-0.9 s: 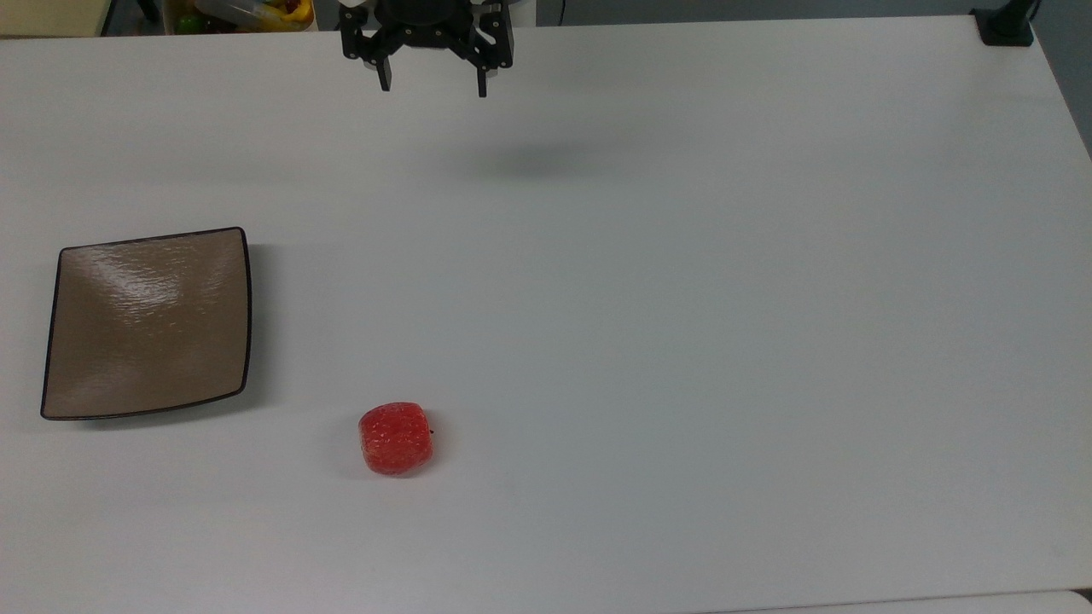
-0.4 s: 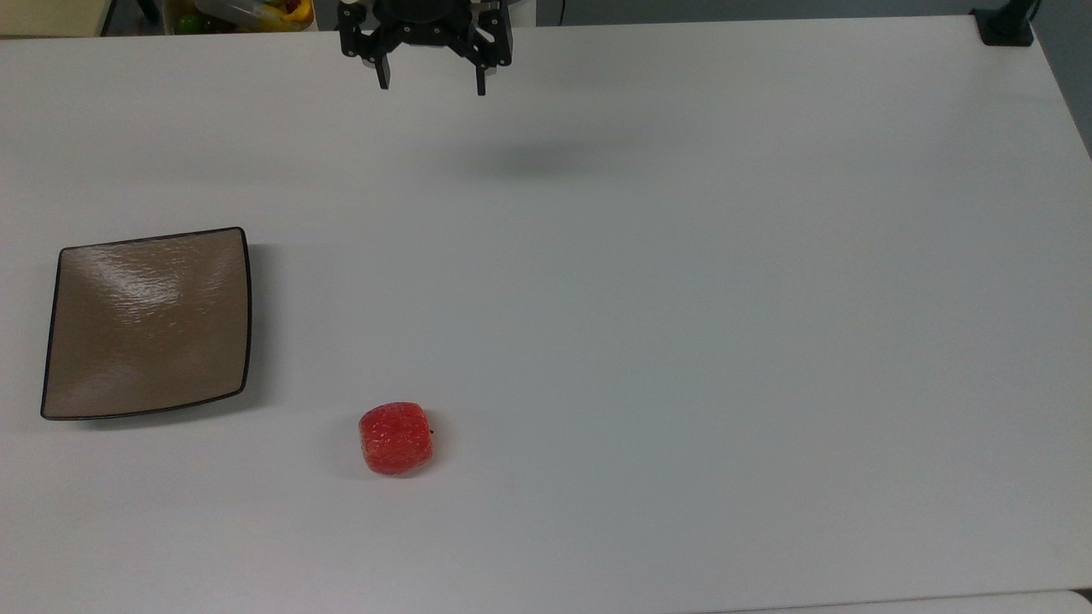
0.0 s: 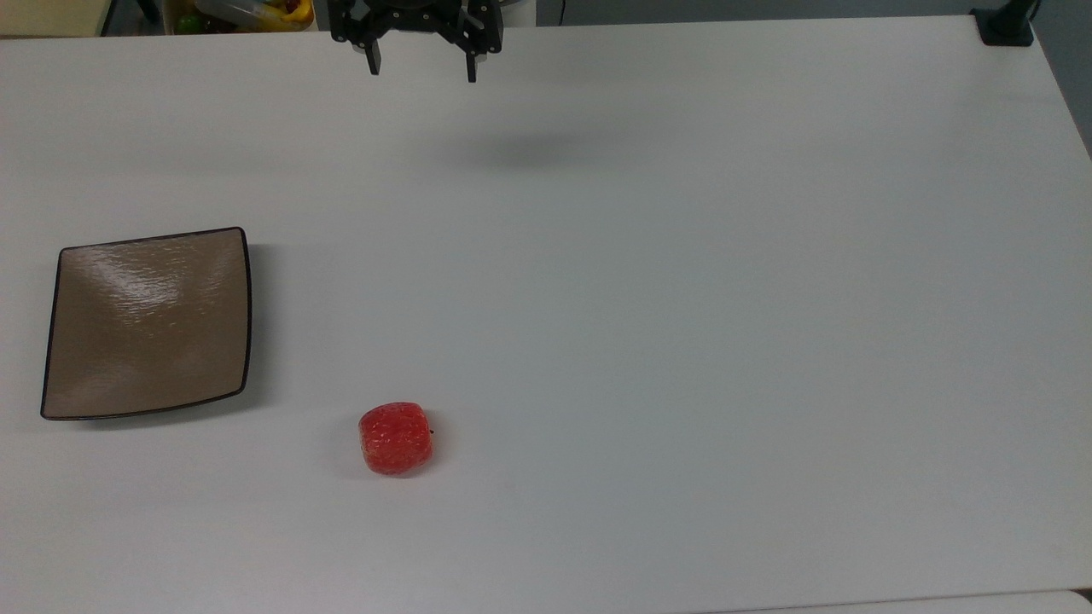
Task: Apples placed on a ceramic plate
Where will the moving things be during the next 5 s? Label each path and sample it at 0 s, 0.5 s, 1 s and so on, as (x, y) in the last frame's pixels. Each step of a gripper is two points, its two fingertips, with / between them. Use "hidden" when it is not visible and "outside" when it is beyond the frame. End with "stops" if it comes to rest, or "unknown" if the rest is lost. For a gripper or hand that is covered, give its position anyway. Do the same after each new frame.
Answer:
red apple: (396, 438) (396, 438) (396, 438) (396, 438) (396, 438) (396, 438) (394, 438) (381, 440) (265, 415) (146, 363) (156, 335)
gripper: (381, 69)/(468, 76) (369, 95)/(460, 102) (340, 227)/(431, 235) (314, 347)/(402, 353) (322, 392)/(409, 394) (350, 406)/(435, 405) (353, 432)/(435, 429) (351, 442)/(411, 440) (244, 419)/(313, 425) (109, 353)/(178, 369) (113, 314)/(191, 331)

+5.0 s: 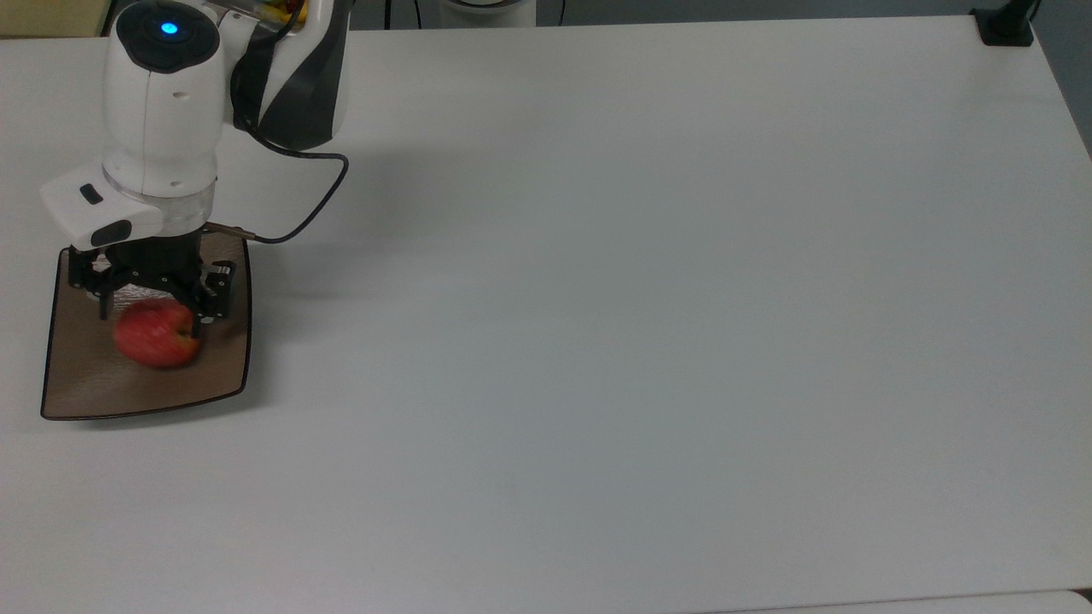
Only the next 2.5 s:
red apple: (157, 333) (165, 324) (148, 297) (160, 324) (162, 333) (159, 333)
gripper: (111, 312)/(193, 330) (109, 290)/(198, 311) (203, 170)/(292, 187) (303, 81)/(391, 94) (366, 94)/(453, 105) (365, 96)/(452, 103)

